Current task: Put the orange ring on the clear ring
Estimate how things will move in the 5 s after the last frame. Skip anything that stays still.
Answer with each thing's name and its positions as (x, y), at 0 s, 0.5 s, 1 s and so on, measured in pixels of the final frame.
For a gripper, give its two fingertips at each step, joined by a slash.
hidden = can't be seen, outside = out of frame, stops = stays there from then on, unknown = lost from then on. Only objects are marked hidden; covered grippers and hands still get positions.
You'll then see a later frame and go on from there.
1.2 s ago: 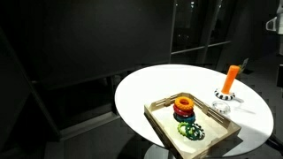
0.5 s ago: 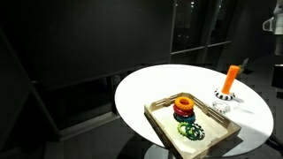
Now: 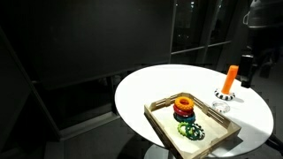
orange ring: (184, 103) (184, 103) (184, 103) (184, 103) (184, 103) (184, 103) (184, 103) (184, 103) (184, 103) (183, 102) (183, 97)
gripper: (266, 78)/(249, 88) (234, 77)/(214, 82) (219, 82)/(200, 85) (216, 81)/(198, 84) (209, 86)/(192, 88) (204, 95)/(188, 97) (198, 98)/(183, 100) (197, 98)/(182, 100) (197, 100)/(183, 103) (191, 102)/(185, 103) (188, 99)/(184, 99)

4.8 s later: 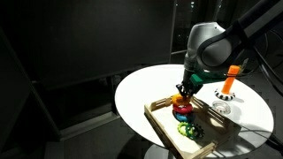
orange ring: (181, 99) (186, 94) (204, 90) (211, 93) (219, 96) (224, 100) (222, 103) stops
gripper: (188, 100)/(184, 101) (192, 95)/(189, 96) (212, 91)/(208, 91) (230, 93)/(225, 93) (234, 99)/(230, 99) (232, 102)/(228, 102) (232, 105)/(226, 105) (236, 102)/(219, 101) (237, 97)/(217, 96) (237, 92)/(218, 93) (241, 80)/(222, 83)

